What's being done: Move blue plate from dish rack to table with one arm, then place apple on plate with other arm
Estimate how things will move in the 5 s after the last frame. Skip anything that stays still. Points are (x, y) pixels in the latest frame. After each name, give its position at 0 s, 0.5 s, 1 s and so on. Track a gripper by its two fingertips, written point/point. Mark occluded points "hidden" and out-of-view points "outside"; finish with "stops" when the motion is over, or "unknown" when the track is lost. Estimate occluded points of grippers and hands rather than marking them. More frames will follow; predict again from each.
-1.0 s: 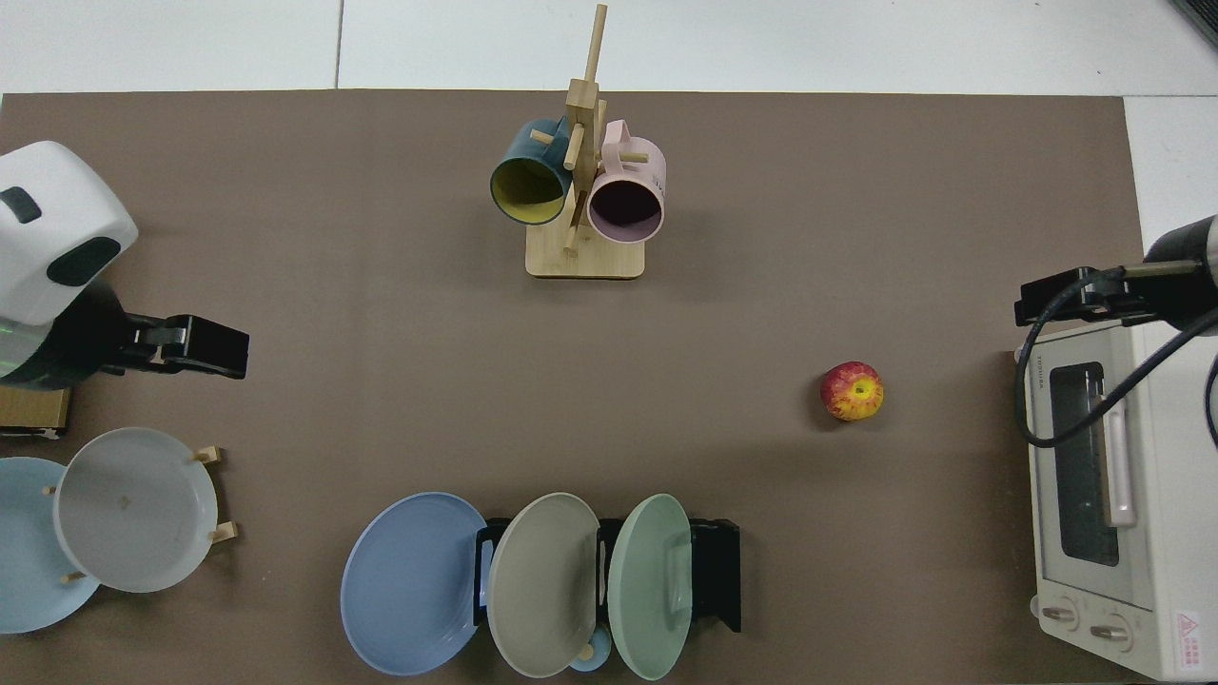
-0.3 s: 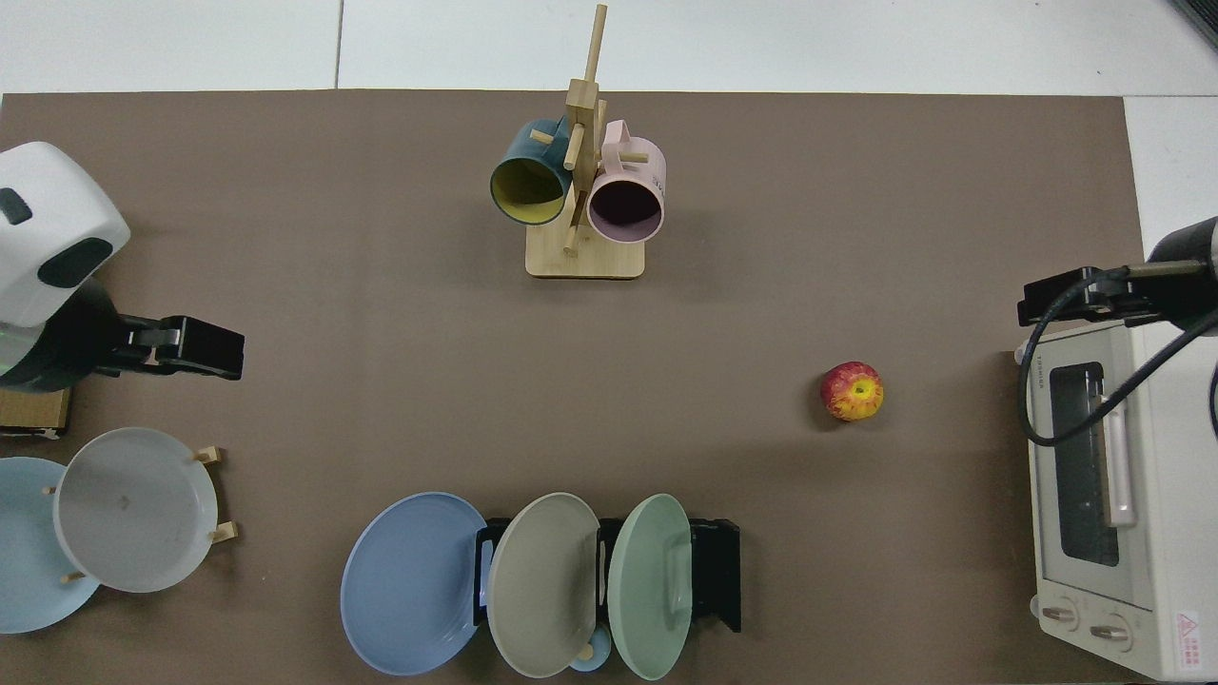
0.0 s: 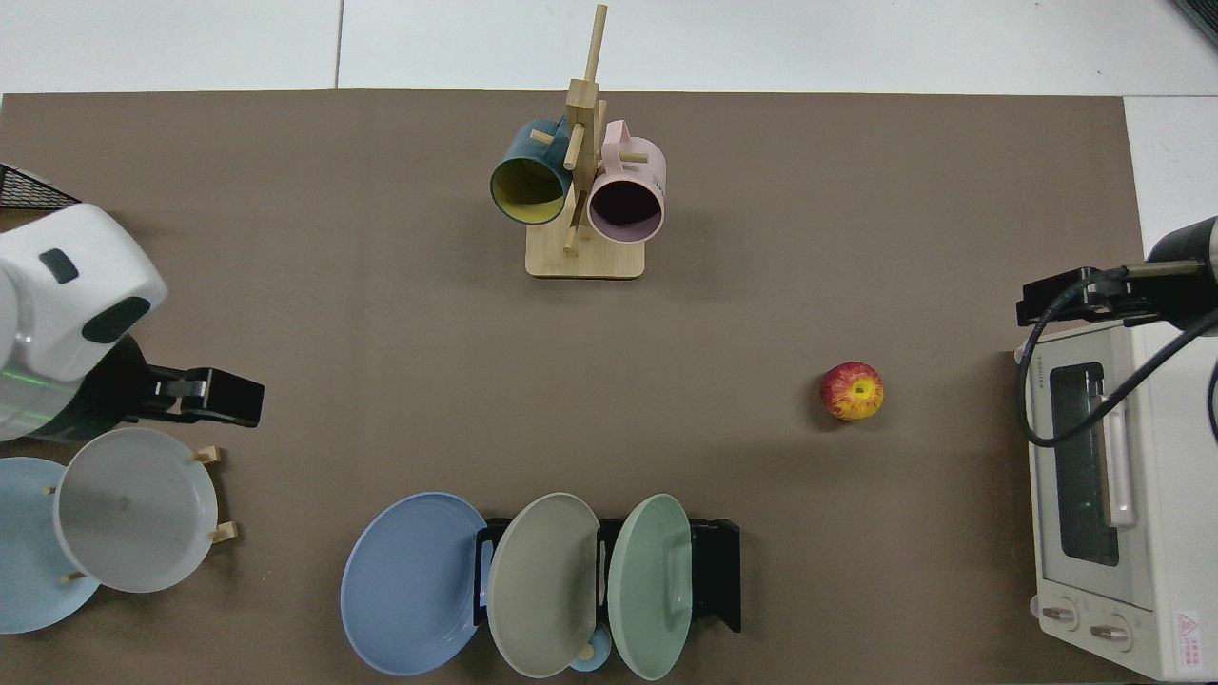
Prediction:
blue plate: (417, 582) (417, 582) (417, 582) (417, 581) (393, 555) (426, 446) (520, 392) (592, 374) (603, 373) stops
red-yellow apple: (853, 392) (853, 392) (853, 392) (853, 392) (853, 391) (854, 385) (907, 353) (980, 345) (990, 335) (922, 341) (775, 361)
robot's left gripper: (255, 419)/(145, 416) (357, 504)/(270, 493) (397, 563)/(327, 552) (369, 562)/(361, 561) (323, 540)/(314, 538) (357, 428)/(349, 427) (453, 382)/(447, 383) (536, 368)/(530, 368) (553, 363)/(523, 365) (482, 358)/(447, 358) (307, 377)/(255, 369)
robot's right gripper: (1121, 316)/(1024, 316) (1085, 323)/(991, 326) (944, 355)/(865, 358) (896, 374)/(826, 375) (879, 387)/(815, 388) (877, 382)/(826, 383) (924, 348)/(864, 348) (996, 345)/(928, 344) (1017, 337)/(946, 337) (962, 334)/(892, 338) (816, 352)/(751, 349)

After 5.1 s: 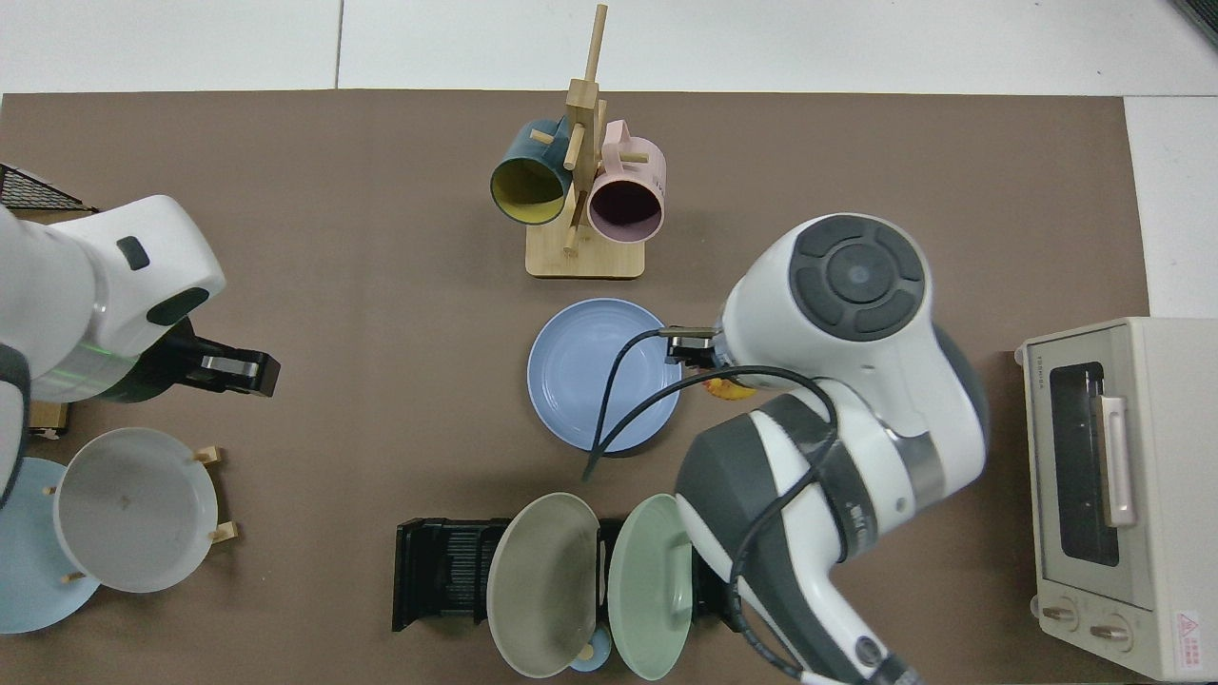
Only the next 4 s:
red-yellow apple: (733, 367) (644, 384) (603, 399) hidden hidden (590, 417) (580, 411) stops
robot's left gripper: (270, 384)/(214, 376) (242, 370)/(162, 359) (244, 368)/(137, 354) (235, 367)/(126, 354) (224, 365)/(114, 354) stops
robot's right gripper: (769, 363)/(705, 358) (678, 382)/(622, 372) (646, 404)/(594, 393) (636, 405)/(580, 391) (639, 404)/(572, 388) (691, 356)/(616, 343) (838, 283)/(759, 287) (1011, 258)/(927, 273) (1104, 282)/(1014, 297)

